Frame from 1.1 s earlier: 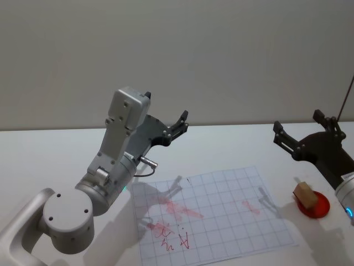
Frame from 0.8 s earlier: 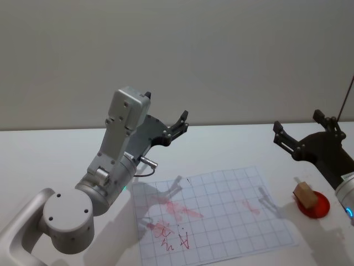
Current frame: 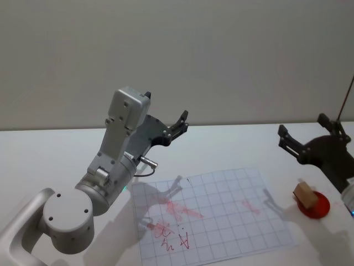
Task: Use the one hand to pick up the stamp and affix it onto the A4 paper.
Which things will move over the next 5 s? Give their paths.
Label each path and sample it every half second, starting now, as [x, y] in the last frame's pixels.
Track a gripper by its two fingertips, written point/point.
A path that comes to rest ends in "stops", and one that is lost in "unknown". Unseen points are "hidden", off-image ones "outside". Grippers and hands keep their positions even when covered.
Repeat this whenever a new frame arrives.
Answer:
wooden stamp: [305, 195] [305, 195] [305, 195] [305, 195] [305, 195] [306, 195] [306, 194] [299, 185] [283, 162] [268, 165] [269, 189]
robot's right gripper: [281, 130]/[318, 119] [308, 158]/[345, 149] [308, 187]/[341, 175] [301, 205]/[332, 191] [296, 209]/[325, 195] [300, 206]/[316, 199] [305, 205]/[312, 202] [303, 199]/[310, 196] [284, 172]/[291, 168] [267, 174]/[273, 170] [269, 201]/[274, 196]

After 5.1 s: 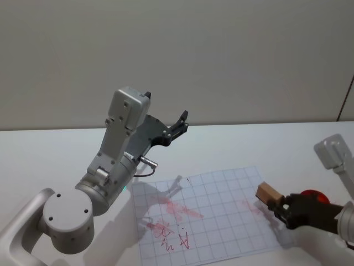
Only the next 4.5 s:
wooden stamp: [270, 195] [275, 212] [274, 211] [272, 206] [277, 168] [296, 163] [311, 179] [316, 190] [318, 197] [316, 198]
robot's right gripper: [271, 206]/[276, 202] [276, 225]/[282, 220] [277, 230]/[283, 226] [272, 216]/[278, 211] [272, 175]/[278, 171] [297, 173]/[303, 169] [311, 194]/[317, 190] [318, 204]/[324, 200] [316, 210]/[326, 205] [309, 215]/[332, 203]

